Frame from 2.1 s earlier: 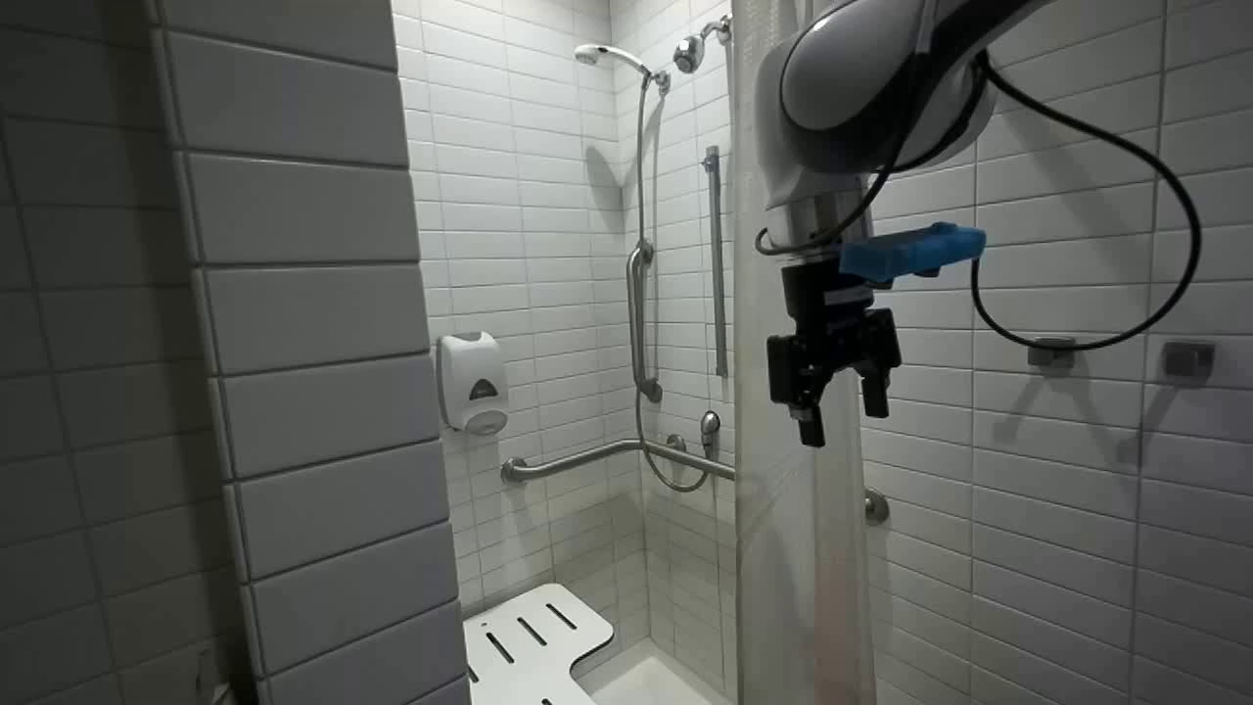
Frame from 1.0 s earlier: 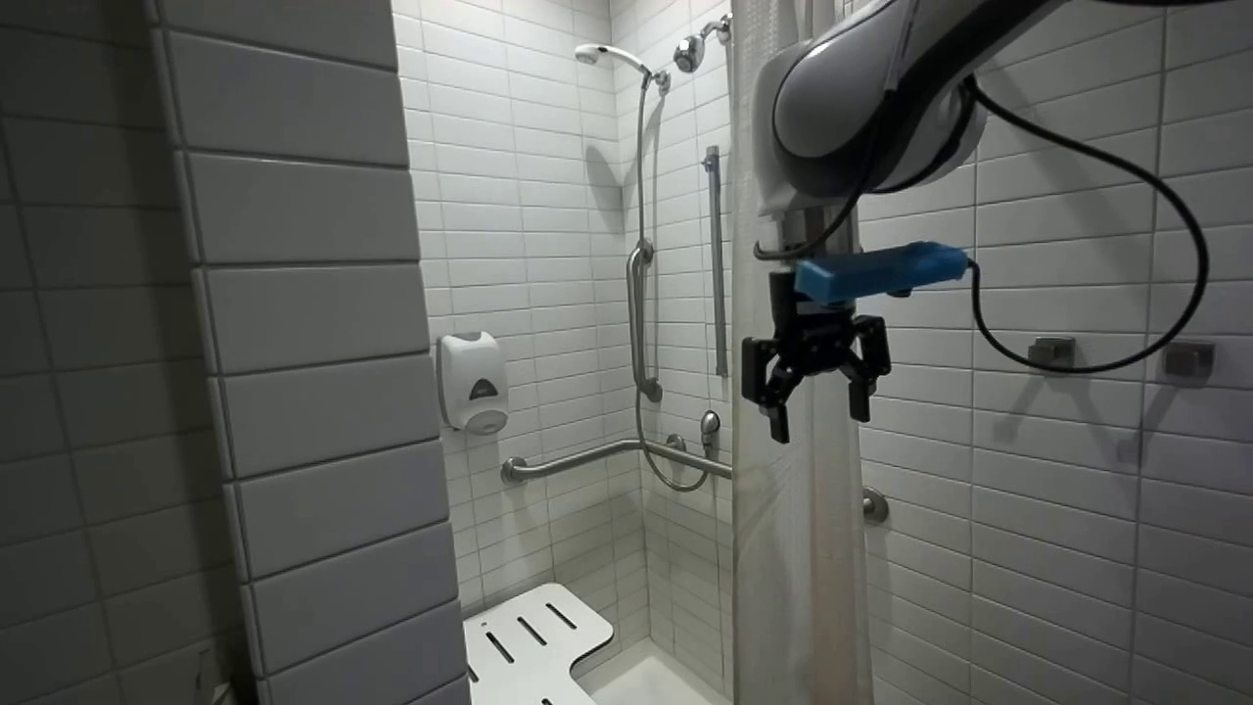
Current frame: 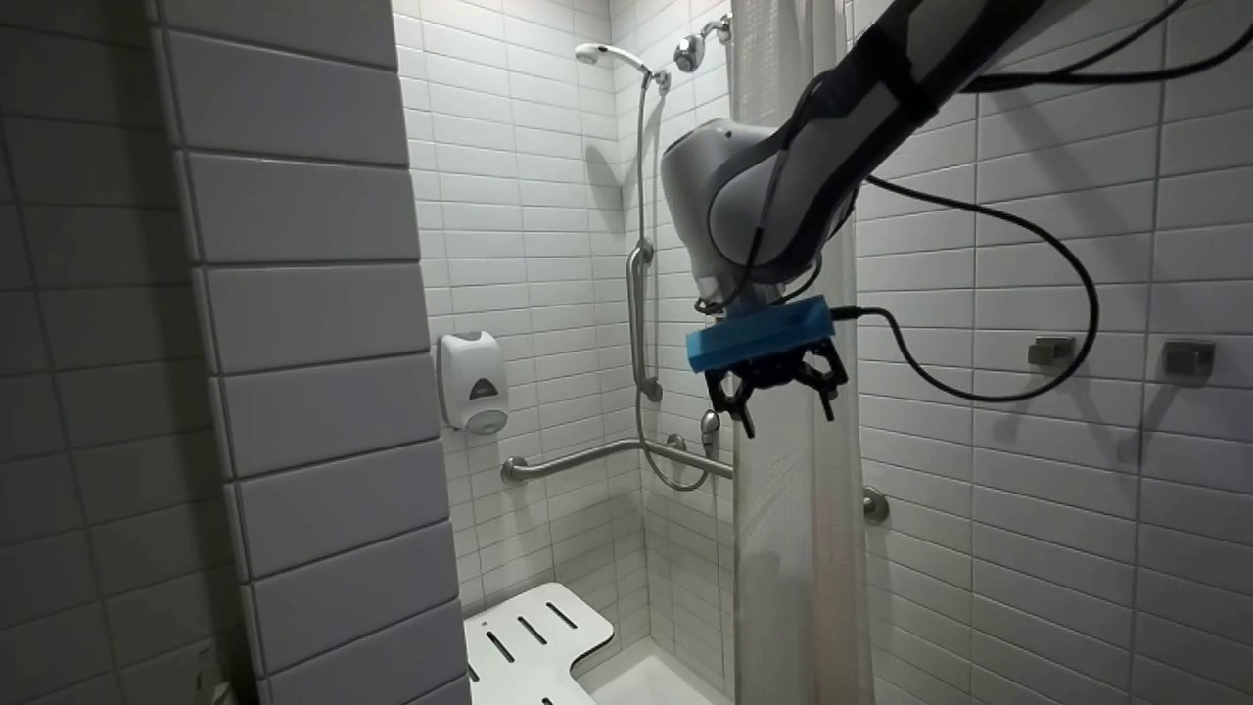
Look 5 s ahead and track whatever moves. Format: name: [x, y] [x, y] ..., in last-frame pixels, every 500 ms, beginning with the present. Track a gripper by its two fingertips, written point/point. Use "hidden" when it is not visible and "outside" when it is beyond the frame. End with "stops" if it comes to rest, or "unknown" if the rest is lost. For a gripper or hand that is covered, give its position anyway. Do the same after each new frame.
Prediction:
gripper: [827, 419]/[755, 435] [836, 377]/[771, 395] [842, 389]/[782, 406] [839, 369]/[782, 384] [822, 346]/[768, 361] [770, 322]/[714, 345] [749, 328]/[698, 352] [755, 345]/[710, 367] [767, 354]/[742, 365] [766, 378]/[766, 378] [766, 389]/[766, 389]

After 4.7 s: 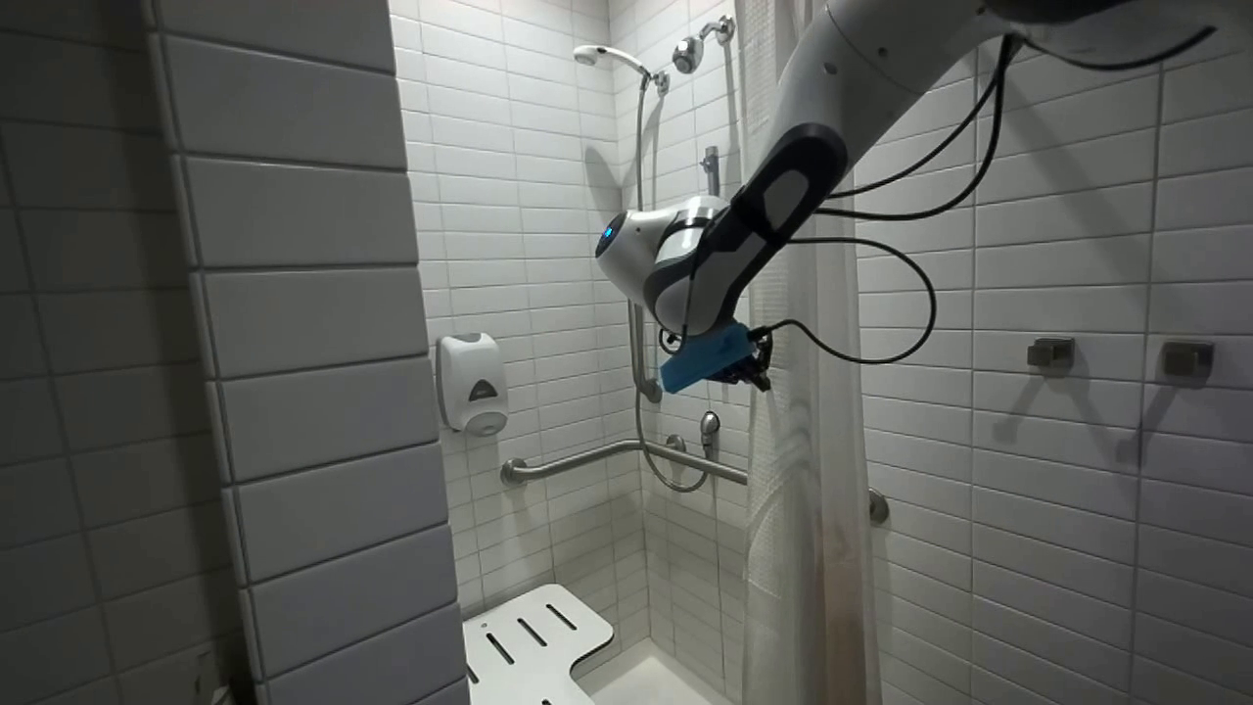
gripper: [768, 385]/[768, 385] [763, 392]/[763, 392] [766, 386]/[756, 390] [801, 373]/[761, 383] [797, 351]/[751, 358] [789, 342]/[750, 345] [776, 351]/[736, 356] [785, 357]/[745, 363] [785, 346]/[745, 353] [791, 322]/[753, 331] [803, 333]/[787, 338]

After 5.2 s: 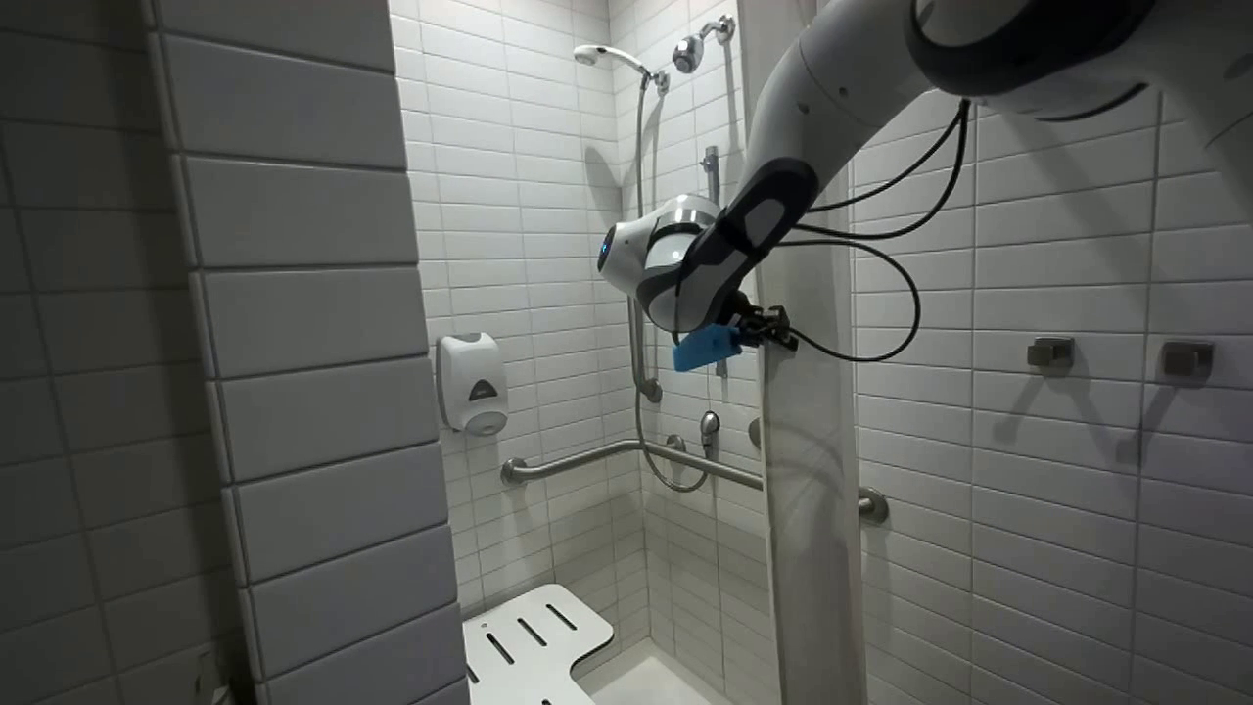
white shower curtain: [809, 352] [800, 352] [792, 352] [788, 352] [778, 349] [764, 338] [751, 330] [744, 330] [738, 332] [731, 333] [718, 337]
gripper: [798, 344]/[791, 346] [788, 361]/[788, 361] [792, 367]/[792, 367] [755, 374]/[755, 374] [726, 386]/[726, 386] [705, 396]/[705, 396] [686, 402]/[686, 402] [676, 402]/[676, 402] [665, 403]/[665, 403] [635, 407]/[635, 407] [607, 410]/[607, 410]

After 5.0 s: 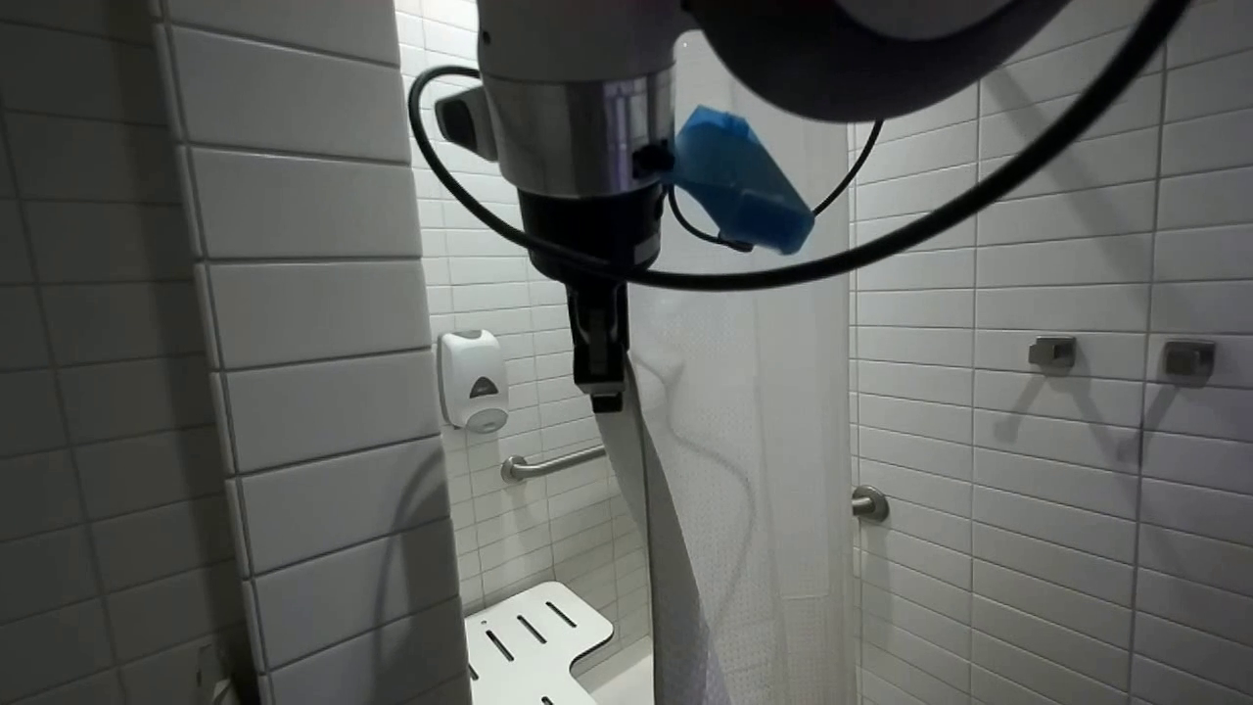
white shower curtain: [718, 337] [713, 340] [704, 343] [695, 345] [687, 347] [680, 347] stops
gripper: [607, 410]/[607, 410] [592, 410]/[592, 410] [592, 387]/[595, 430] [592, 356]/[598, 444] [620, 338]/[608, 420] [699, 315]/[663, 377] [807, 357]/[759, 397] [856, 387]/[799, 415] [895, 412]/[828, 427] [956, 410]/[880, 412] [937, 381]/[867, 369]

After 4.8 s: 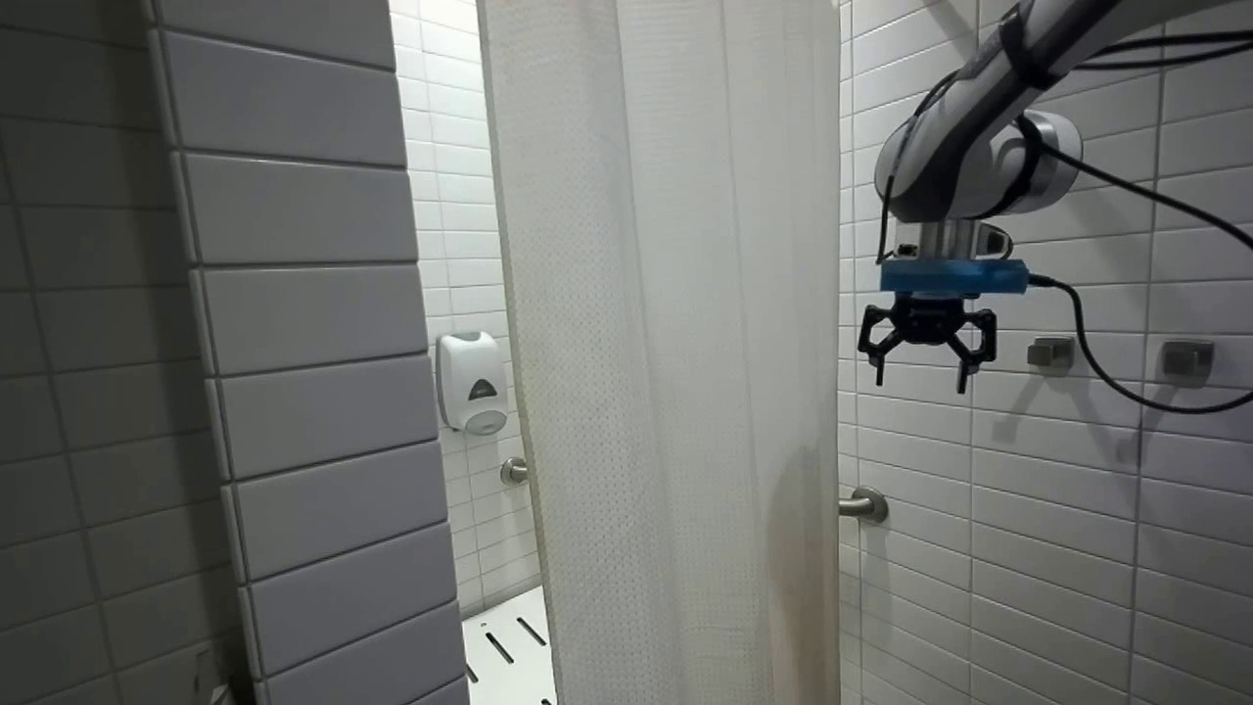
gripper: [956, 394]/[882, 388] [912, 367]/[848, 352] [868, 362]/[812, 344] [866, 349]/[815, 330] [888, 354]/[843, 336] [900, 359]/[857, 342] [907, 364]/[868, 349] [918, 360]/[887, 340] [905, 328]/[861, 305] [950, 332]/[887, 326] [1020, 319]/[950, 337]

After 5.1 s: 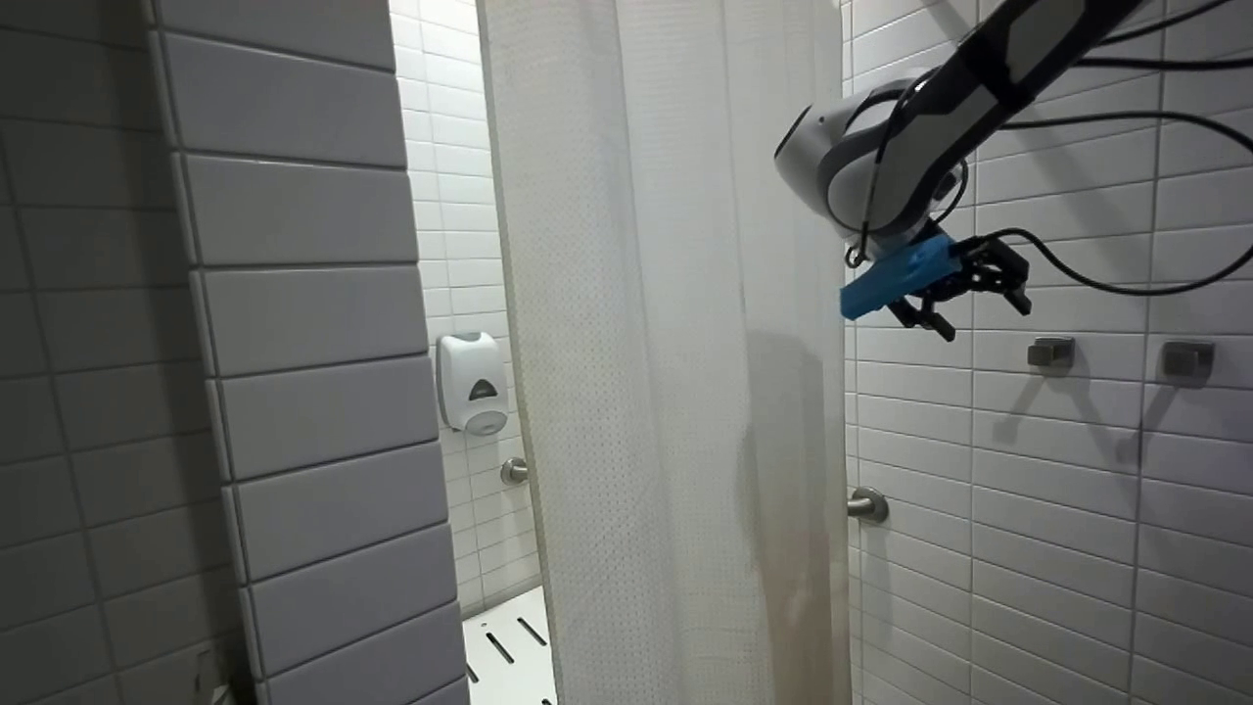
gripper: [1025, 311]/[955, 336] [1017, 292]/[956, 336] [998, 278]/[955, 333] [947, 279]/[916, 332] [900, 268]/[883, 321] [897, 257]/[885, 311] [922, 254]/[906, 306] [913, 256]/[885, 300] [889, 251]/[859, 290] [871, 261]/[843, 297] [860, 247]/[835, 282]

